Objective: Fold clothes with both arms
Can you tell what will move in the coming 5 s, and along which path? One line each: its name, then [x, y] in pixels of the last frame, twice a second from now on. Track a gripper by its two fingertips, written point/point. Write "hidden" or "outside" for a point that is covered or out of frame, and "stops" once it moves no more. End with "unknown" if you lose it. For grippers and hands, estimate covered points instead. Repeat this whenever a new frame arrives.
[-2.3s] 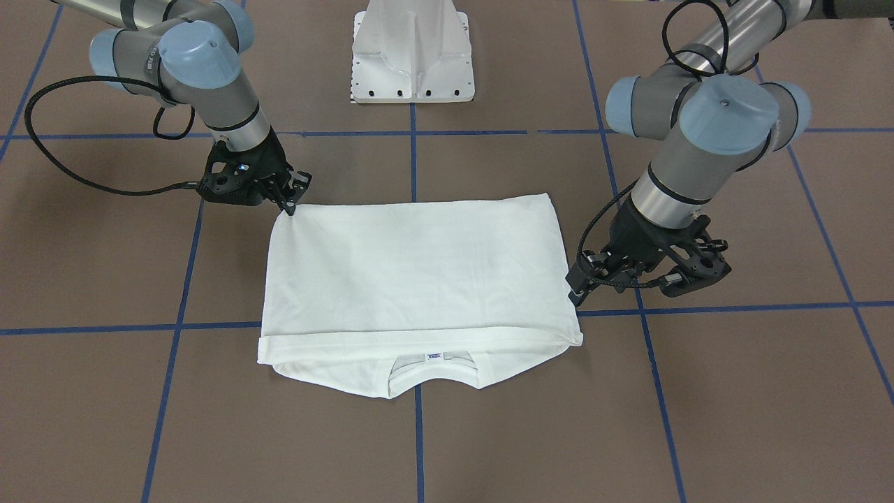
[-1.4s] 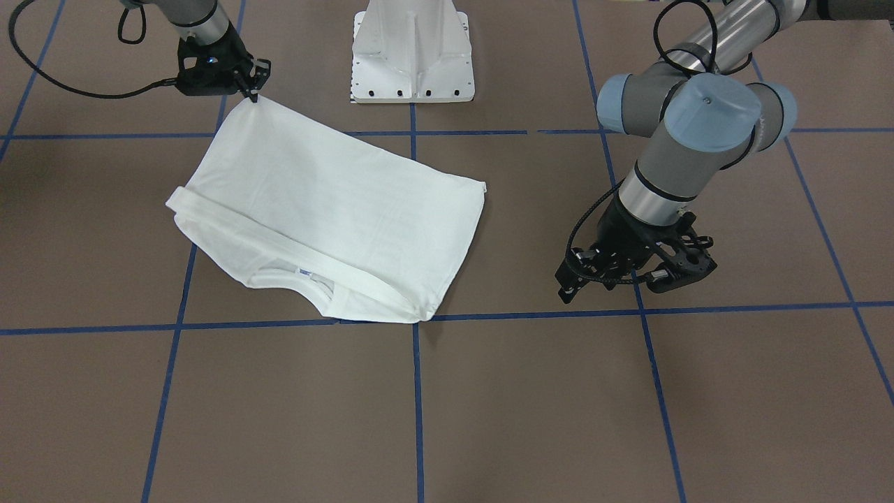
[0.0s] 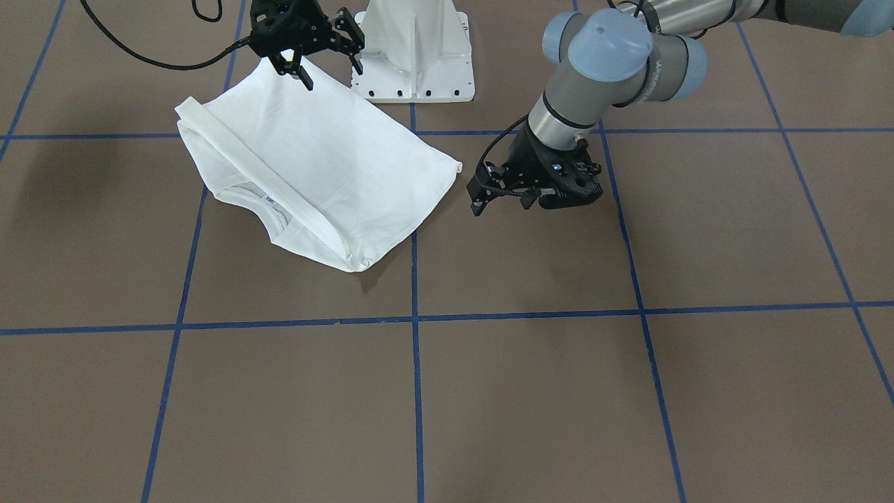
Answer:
white T-shirt: [319, 169] [319, 169] [319, 169] [322, 173] [326, 178] [332, 186] [367, 228] [402, 270] [413, 295] [419, 313] [419, 313]
robot's left gripper: [520, 206]/[475, 212] [473, 152]/[434, 163] [466, 161]/[430, 175] [461, 158]/[428, 170] [449, 168]/[438, 172] [456, 190]/[454, 191] [502, 246]/[500, 247] [521, 337]/[519, 337] [507, 401]/[505, 402] [541, 424]/[522, 431] [621, 379]/[573, 390]
robot's right gripper: [360, 75]/[314, 89] [357, 89]/[308, 105] [351, 90]/[302, 106] [346, 92]/[297, 108] [346, 93]/[297, 109] [344, 98]/[295, 113] [342, 100]/[293, 115] [348, 104]/[298, 119] [348, 107]/[298, 121] [343, 124]/[293, 135] [359, 172]/[307, 178]

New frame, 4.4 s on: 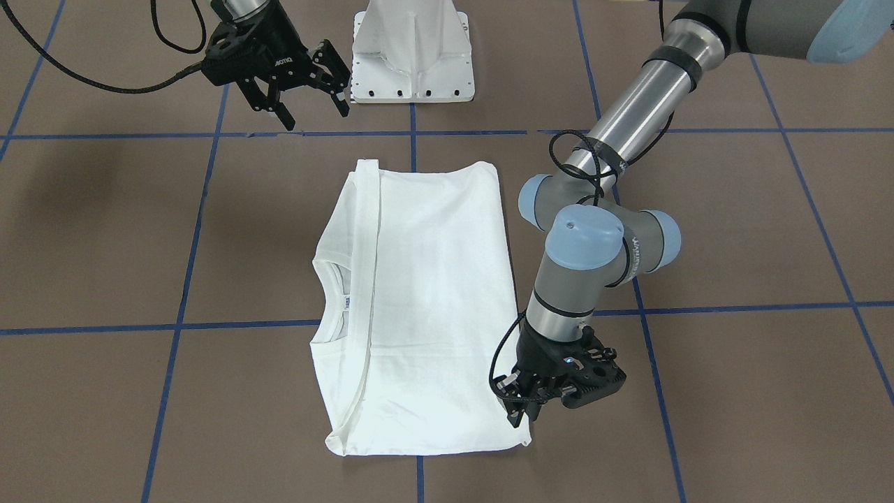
robot's left gripper: [526, 418]/[514, 423] [607, 399]/[560, 411] [650, 302]/[601, 307] [649, 266]/[599, 269] [647, 265]/[597, 267] [646, 266]/[597, 269] [637, 264]/[588, 266] [624, 261]/[576, 263] [618, 258]/[570, 261] [537, 211]/[496, 218] [489, 171]/[454, 181]
robot's right gripper: [345, 117]/[295, 129] [354, 162]/[304, 169] [378, 203]/[326, 207] [394, 216]/[346, 219] [393, 219]/[347, 221] [379, 220]/[334, 222] [359, 218]/[314, 220] [320, 217]/[272, 220] [303, 213]/[251, 218] [333, 174]/[278, 183] [350, 159]/[297, 171]

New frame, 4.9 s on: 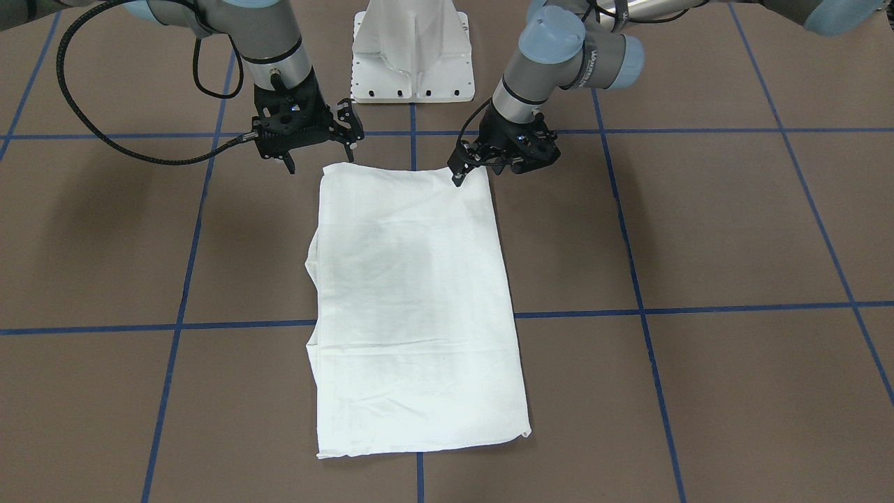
robot's left gripper: [492, 174]/[456, 184] [480, 161]/[449, 171] [484, 167]/[457, 177] [488, 165]/[459, 177] [488, 167]/[458, 179] [487, 169]/[457, 180] [478, 175]/[461, 181] [473, 177]/[464, 180] [464, 174]/[462, 175] stops
robot's right gripper: [349, 160]/[296, 171] [352, 158]/[299, 169] [353, 158]/[300, 169] [352, 159]/[299, 170] [350, 161]/[297, 172] [349, 161]/[296, 172] [349, 162]/[296, 172] [348, 163]/[296, 173] [352, 163]/[300, 170] [367, 165]/[319, 159] [363, 180]/[322, 163]

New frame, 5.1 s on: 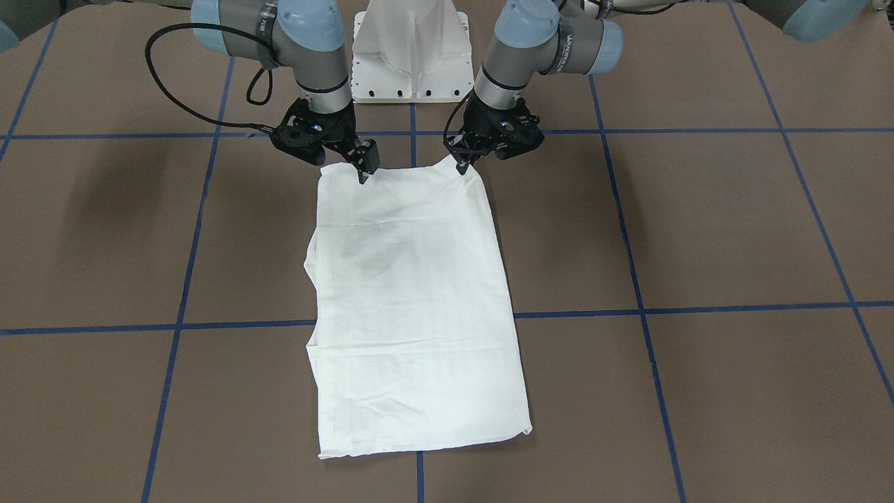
white T-shirt: [413, 312] [413, 312] [413, 312] [413, 312] [413, 312] [413, 311] [411, 309] [411, 309] [411, 307] [414, 278] [417, 248]
robot's left gripper: [462, 172]/[460, 173] [461, 172]/[458, 172] [461, 173]/[459, 174] [463, 175]/[460, 176] [463, 175]/[461, 176] [463, 175]/[461, 176] [464, 176]/[461, 177] [464, 176]/[462, 177] [463, 171]/[460, 172] [461, 115]/[458, 116] [469, 69]/[467, 70]
robot's right gripper: [362, 181]/[321, 164] [358, 180]/[319, 162] [357, 179]/[318, 161] [357, 180]/[318, 162] [357, 181]/[320, 164] [356, 181]/[325, 167] [353, 178]/[337, 171] [353, 175]/[352, 174] [360, 167]/[358, 166] [364, 107]/[362, 107] [372, 82]/[371, 82]

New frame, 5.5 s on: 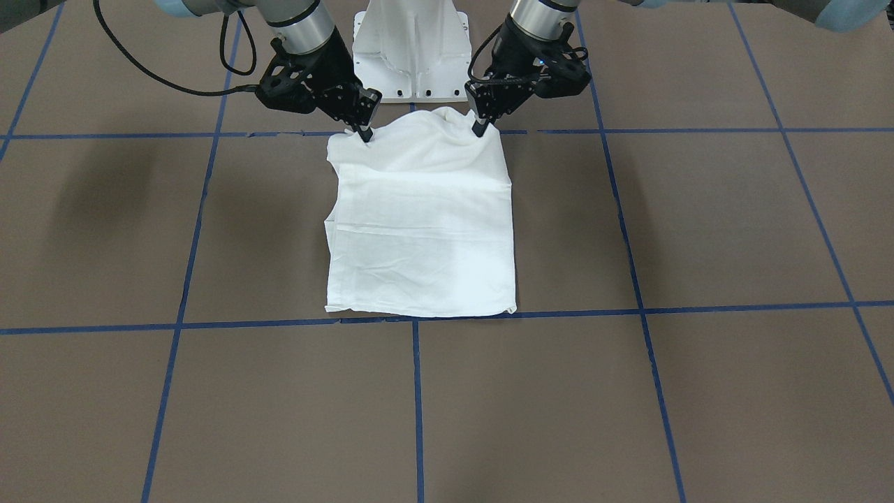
white T-shirt: [420, 219] [420, 241] [420, 262] [421, 277] stops
robot's left gripper: [478, 134]/[476, 135] [489, 220]/[487, 220] [499, 262]/[496, 262] [504, 290]/[501, 291] [571, 313]/[545, 328] [648, 311]/[612, 327] [663, 304]/[626, 317] stops
robot's right gripper: [368, 138]/[367, 138] [377, 218]/[376, 218] [375, 273]/[374, 272] [377, 278]/[375, 277] [384, 287]/[354, 269] [401, 277]/[353, 262] [392, 305]/[342, 295] [384, 304]/[337, 291] [370, 302]/[346, 294] [363, 307]/[343, 300] [365, 313]/[341, 306]

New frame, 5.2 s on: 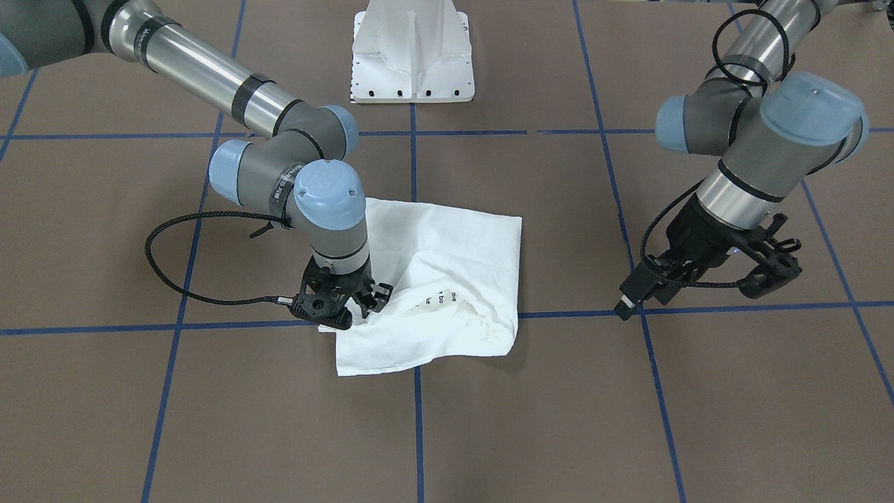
white T-shirt: [423, 284] [422, 285] [411, 291] [395, 299] [388, 302] stops
robot's left gripper: [657, 303]/[620, 316] [657, 303]/[620, 316] [656, 303]/[619, 316] [655, 302]/[618, 315] [654, 302]/[617, 315] [661, 296]/[623, 308] [745, 261]/[701, 260] outside/[850, 224] outside outside outside
robot's right gripper: [365, 315]/[341, 308] [357, 316]/[348, 313] [349, 320]/[348, 320] [323, 328]/[322, 327] [303, 330]/[300, 329] [292, 343]/[263, 334] [110, 347]/[46, 345] outside outside outside outside

